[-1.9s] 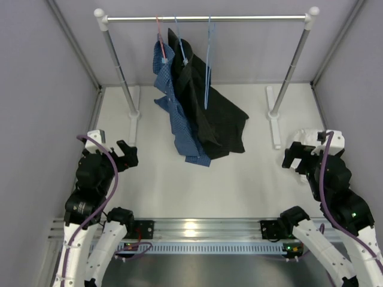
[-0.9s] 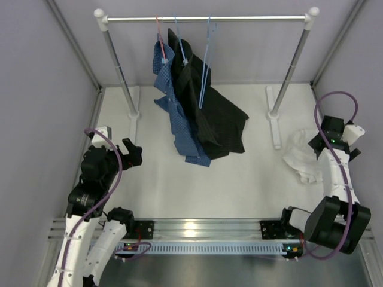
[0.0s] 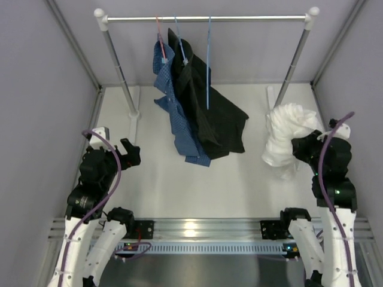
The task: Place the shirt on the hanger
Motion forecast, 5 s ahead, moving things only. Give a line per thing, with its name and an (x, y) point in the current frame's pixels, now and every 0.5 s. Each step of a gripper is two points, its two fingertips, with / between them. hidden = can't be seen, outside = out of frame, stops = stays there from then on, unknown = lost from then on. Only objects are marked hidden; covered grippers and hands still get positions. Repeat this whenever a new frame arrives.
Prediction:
white shirt: (290, 139) (257, 161) (266, 180) (266, 180) (266, 180) (266, 180) (266, 180) (244, 180) (233, 181) (231, 179) (225, 168)
robot's left gripper: (116, 152)/(138, 147) (116, 151)/(138, 146) (146, 148)/(163, 147) (145, 154)/(163, 157) (134, 154)/(154, 155) (135, 156)/(155, 156) (135, 156)/(154, 157) (155, 155)/(168, 159) (179, 162)/(193, 168) (177, 164)/(189, 167) (184, 154)/(184, 154)
robot's right gripper: (293, 140)/(294, 140) (266, 159)/(267, 159) (273, 160)/(277, 171) (251, 145)/(273, 147) (220, 193)/(235, 174) (234, 193)/(243, 178) (244, 182)/(244, 181) (216, 163)/(216, 163) (207, 149)/(208, 148) (215, 146)/(216, 146) (218, 142)/(219, 142)

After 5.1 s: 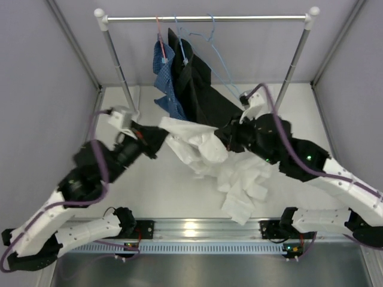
white shirt: (223, 164) (186, 152) (183, 199) (183, 202) (183, 202) (184, 202) (191, 196) (191, 196) (190, 195) (189, 195) (185, 195)
robot's left gripper: (170, 127)/(170, 127) (174, 92)/(174, 92) (190, 181)/(190, 181) (197, 171)/(197, 171) (197, 174)/(197, 174) (196, 173)/(197, 173) (192, 164)/(210, 176) (196, 164)/(212, 169) (201, 169)/(215, 172) (203, 169)/(203, 169) (190, 171)/(190, 171)
robot's right gripper: (215, 131)/(216, 131) (249, 105)/(249, 105) (241, 181)/(241, 181) (217, 181)/(230, 169) (203, 177)/(208, 162) (205, 171)/(206, 170) (215, 145)/(216, 144) (219, 143)/(219, 143) (219, 142)/(220, 141) (220, 142)/(221, 142) (228, 133)/(242, 128)

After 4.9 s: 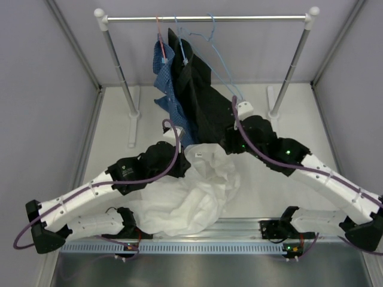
white shirt: (185, 195) (184, 196) (184, 196) (184, 196) (184, 196) (184, 196) (184, 195) (183, 193) (183, 192) (179, 190) (169, 174)
light blue wire hanger: (215, 59) (214, 59) (214, 59) (216, 57) (221, 51) (234, 50) (255, 72) (247, 140) (237, 168) (221, 171) (206, 156)
robot's left gripper: (189, 165)/(189, 165) (184, 176)/(184, 176) (178, 173)/(178, 173) (179, 173)/(179, 173) (179, 174)/(179, 174) (179, 174)/(179, 174) (179, 168)/(179, 168) (177, 160)/(177, 160) (184, 160)/(184, 160) (188, 159)/(188, 159) (166, 131)/(166, 131)
robot's right gripper: (222, 141)/(233, 136) (235, 83)/(252, 76) (222, 82)/(227, 79) (225, 80)/(225, 80) (228, 68)/(229, 68) (238, 64)/(239, 63) (267, 83)/(268, 83) (273, 178)/(274, 177) (260, 184)/(260, 183) (245, 189)/(245, 188) (222, 169)/(222, 169)

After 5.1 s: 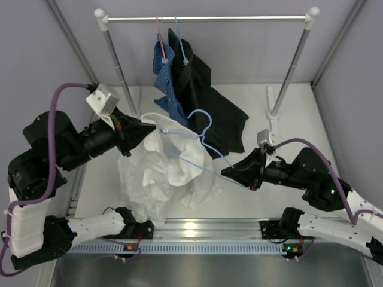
white shirt: (166, 168) (168, 182) (169, 188) (169, 183) (174, 171) (175, 170) (175, 170) (174, 170) (169, 168) (168, 170) (163, 173)
light blue wire hanger: (202, 150) (199, 174) (196, 180) (198, 161) (215, 148) (212, 147) (206, 146) (201, 145) (195, 153) (190, 150) (180, 151)
robot's left gripper: (157, 125)/(157, 125) (176, 164)/(176, 164) (173, 183)/(173, 183) (166, 162)/(166, 162) (174, 156)/(175, 157) (167, 158)/(177, 160) (168, 161)/(176, 162) (166, 163)/(168, 164) (155, 131)/(155, 131) (160, 140)/(160, 140) (155, 143)/(155, 143)
robot's right gripper: (220, 172)/(220, 171) (230, 194)/(230, 193) (216, 193)/(216, 192) (224, 172)/(224, 171) (233, 169)/(234, 169) (231, 172)/(232, 171) (224, 166)/(225, 166) (218, 165)/(219, 164) (213, 173)/(213, 172) (215, 162)/(215, 161) (203, 159)/(203, 158)

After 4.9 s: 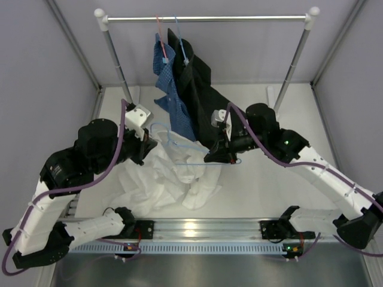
white shirt: (164, 173) (158, 173) (150, 173) (148, 168) (153, 162) (161, 155) (165, 160) (164, 173) (162, 178) stops
light blue wire hanger: (181, 151) (173, 150) (169, 148) (171, 151) (176, 152) (190, 149) (201, 154) (198, 166) (198, 169) (195, 174) (197, 176)
robot's left gripper: (155, 142)/(155, 142) (153, 145)/(153, 145) (161, 145)/(161, 145) (168, 150)/(168, 150) (159, 142)/(172, 161) (157, 122)/(171, 152) (194, 123)/(196, 154) (201, 141)/(199, 168) (196, 150)/(194, 178) (196, 158)/(194, 178) (196, 173)/(196, 173)
robot's right gripper: (204, 160)/(204, 160) (192, 158)/(192, 158) (183, 158)/(183, 158) (184, 166)/(184, 165) (193, 168)/(193, 167) (206, 165)/(207, 164) (220, 169)/(221, 168) (220, 179)/(220, 178) (222, 181)/(222, 180) (221, 185)/(221, 184) (222, 184)/(222, 184)

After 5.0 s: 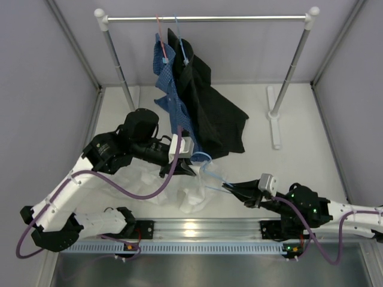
white shirt: (162, 181) (162, 182) (163, 179) (162, 176) (162, 175) (163, 174) (163, 174) (170, 173) (182, 172) (183, 171) (178, 171)
light blue wire hanger: (197, 176) (196, 167) (194, 150) (192, 147) (192, 145) (191, 143) (191, 143) (187, 149) (185, 156) (185, 154) (177, 151)
robot's left gripper: (196, 173)/(196, 173) (190, 166)/(190, 166) (181, 152)/(182, 152) (179, 149)/(179, 150) (179, 147)/(179, 147) (179, 146)/(179, 146) (178, 145)/(178, 146) (176, 149)/(176, 149) (170, 160)/(171, 161) (170, 156)/(170, 157) (162, 152)/(163, 152)
robot's right gripper: (222, 184)/(222, 184) (231, 178)/(247, 160) (225, 186)/(237, 176) (207, 176)/(215, 168) (212, 179)/(218, 171) (207, 177)/(210, 173) (203, 172)/(205, 170) (221, 154)/(221, 154) (236, 134)/(237, 134) (234, 136)/(235, 136) (232, 142)/(232, 142)

